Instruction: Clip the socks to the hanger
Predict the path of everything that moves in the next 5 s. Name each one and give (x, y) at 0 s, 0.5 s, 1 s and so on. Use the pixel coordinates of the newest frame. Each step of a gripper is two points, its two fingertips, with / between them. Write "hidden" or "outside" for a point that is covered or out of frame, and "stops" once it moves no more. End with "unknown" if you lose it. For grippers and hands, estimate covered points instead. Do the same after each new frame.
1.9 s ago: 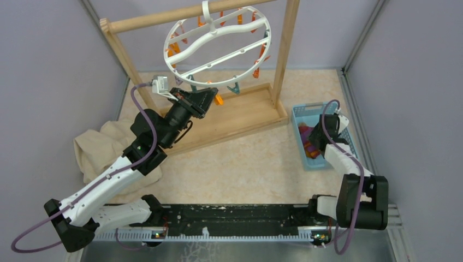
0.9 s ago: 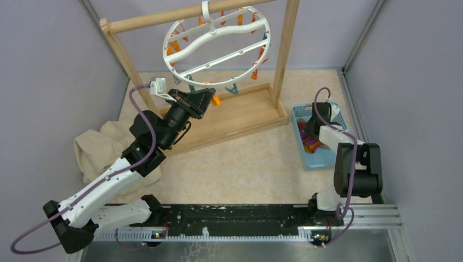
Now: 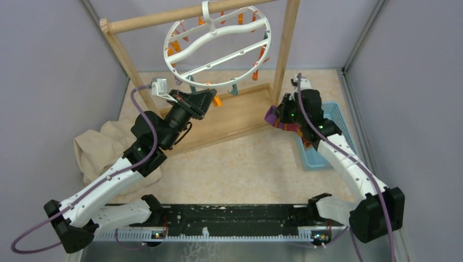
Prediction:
purple and maroon sock: (291, 127) (269, 147) (267, 149) (266, 148) (267, 147) (260, 142) (242, 129) (236, 120) (232, 132) (238, 128) (232, 123)
robot's left gripper: (215, 90)/(215, 90) (215, 91)/(215, 91) (215, 92)/(215, 92) (214, 92)/(214, 92) (214, 93)/(214, 93) (216, 93)/(216, 93) (223, 91)/(223, 91) (224, 89)/(224, 89) stops
robot's right gripper: (274, 111)/(274, 111) (247, 153)/(248, 153) (238, 161)/(249, 155) (237, 167)/(248, 160) (245, 161)/(245, 161) (254, 141)/(255, 140) (242, 118)/(243, 118) (237, 113)/(238, 112) (236, 116)/(236, 115) (234, 115)/(235, 115) (232, 109)/(233, 108)

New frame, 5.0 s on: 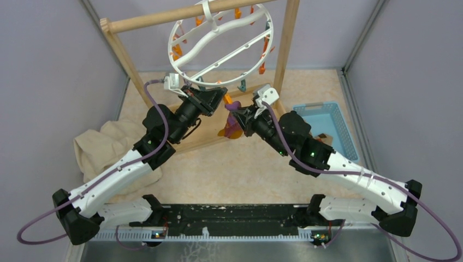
purple and maroon sock: (231, 123) (234, 127) (231, 125) (232, 124) (230, 122) (229, 122) (229, 124) (239, 116) (230, 113) (224, 115) (219, 115)
white round clip hanger: (221, 42) (221, 42) (221, 42) (221, 42) (221, 42) (220, 42) (212, 43) stops
robot's left gripper: (226, 89)/(226, 89) (225, 89)/(225, 89) (225, 89)/(225, 89) (225, 89)/(225, 89) (225, 90)/(225, 90) (225, 89)/(225, 89) (226, 98)/(232, 98) (224, 99)/(231, 100) (210, 97)/(218, 97) (210, 97)/(218, 98) (206, 98)/(216, 99)
robot's right gripper: (232, 109)/(233, 108) (230, 109)/(231, 109) (229, 109)/(230, 108) (232, 106)/(233, 106) (229, 106)/(230, 106) (230, 106)/(231, 106) (228, 106)/(229, 105) (223, 109)/(237, 98) (258, 100)/(276, 90) (239, 117)/(251, 104) (239, 115)/(249, 103)

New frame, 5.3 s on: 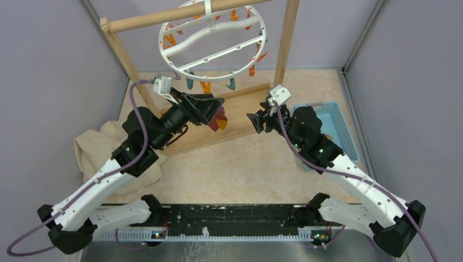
purple and maroon sock: (216, 114) (211, 117) (201, 114) (203, 113) (204, 111) (211, 116) stops
robot's left gripper: (213, 95)/(223, 98) (225, 85)/(239, 87) (189, 83)/(207, 81) (167, 87)/(186, 81) (171, 89)/(188, 84) (167, 96)/(187, 91) (179, 97)/(199, 95) (194, 92)/(213, 93) (196, 90)/(215, 90) (196, 86)/(216, 86) (190, 86)/(211, 84)
robot's right gripper: (248, 112)/(260, 103) (260, 115)/(273, 107) (261, 119)/(274, 111) (263, 118)/(275, 112) (268, 97)/(271, 96) (249, 75)/(250, 74) (229, 80)/(229, 80) (219, 83)/(219, 83) (214, 90)/(215, 90) (242, 86)/(249, 82) (247, 84)/(258, 77)

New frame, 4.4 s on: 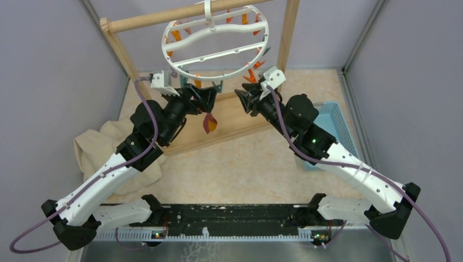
purple and maroon sock: (208, 114) (211, 114) (216, 114) (217, 115) (216, 116) (215, 114) (215, 116) (216, 115) stops
robot's left gripper: (196, 86)/(216, 86) (190, 86)/(212, 84) (187, 87)/(208, 84) (186, 87)/(208, 84) (185, 88)/(206, 85) (185, 88)/(206, 85) (207, 87)/(223, 89) (213, 87)/(227, 90) (191, 90)/(205, 89) (216, 90)/(231, 90) (228, 83)/(242, 85)
robot's right gripper: (236, 88)/(243, 83) (250, 84)/(259, 78) (229, 91)/(240, 81) (218, 97)/(228, 85) (222, 90)/(230, 80) (227, 86)/(229, 83) (229, 89)/(232, 86) (230, 90)/(232, 87) (228, 90)/(230, 87) (229, 91)/(231, 88) (231, 90)/(234, 87)

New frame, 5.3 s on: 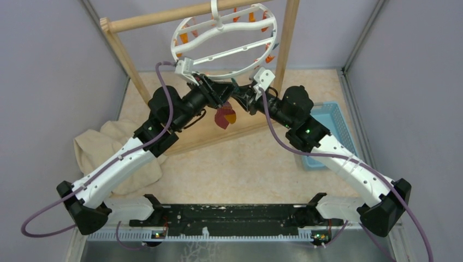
purple and maroon sock: (224, 111) (202, 122) (213, 110) (205, 128) (210, 127) (209, 127) (213, 121) (212, 117) (207, 115) (202, 114) (209, 113)
white round clip hanger: (224, 41) (219, 41) (223, 45) (226, 48) (223, 50) (223, 51) (223, 46) (221, 43) stops
robot's left gripper: (231, 82)/(236, 83) (230, 84)/(232, 84) (225, 88)/(227, 89) (231, 93)/(233, 95) (234, 97)/(236, 99) (235, 97)/(236, 100) (227, 96)/(235, 106) (218, 92)/(229, 98) (216, 87)/(226, 86) (217, 84)/(225, 82) (211, 87)/(220, 83)
robot's right gripper: (231, 91)/(233, 88) (227, 101)/(236, 89) (243, 115)/(246, 100) (241, 111)/(240, 99) (238, 106)/(237, 97) (235, 106)/(234, 102) (233, 98)/(233, 97) (228, 96)/(229, 94) (226, 95)/(226, 93) stops

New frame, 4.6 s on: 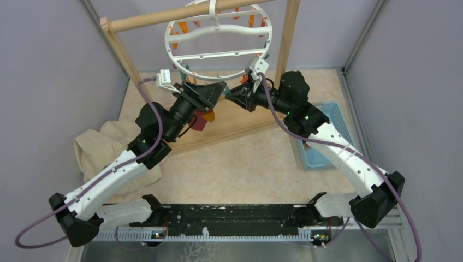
white round clip hanger: (218, 40) (221, 39) (221, 39) (223, 39) (222, 39) (228, 38) (228, 38) (226, 40) stops
robot's left gripper: (216, 84)/(225, 82) (212, 87)/(220, 83) (219, 85)/(226, 82) (222, 86)/(228, 83) (225, 83)/(227, 82) (226, 82)/(226, 82) (226, 82)/(226, 82) (224, 83)/(224, 83) stops
robot's right gripper: (226, 94)/(227, 92) (227, 92)/(228, 90) (228, 92)/(229, 90) (227, 92)/(228, 91) (229, 90)/(230, 88) (225, 95)/(234, 84) (256, 96)/(269, 87) (305, 107)/(319, 111) (312, 125)/(324, 135) (312, 135)/(319, 144) (318, 134)/(319, 134)

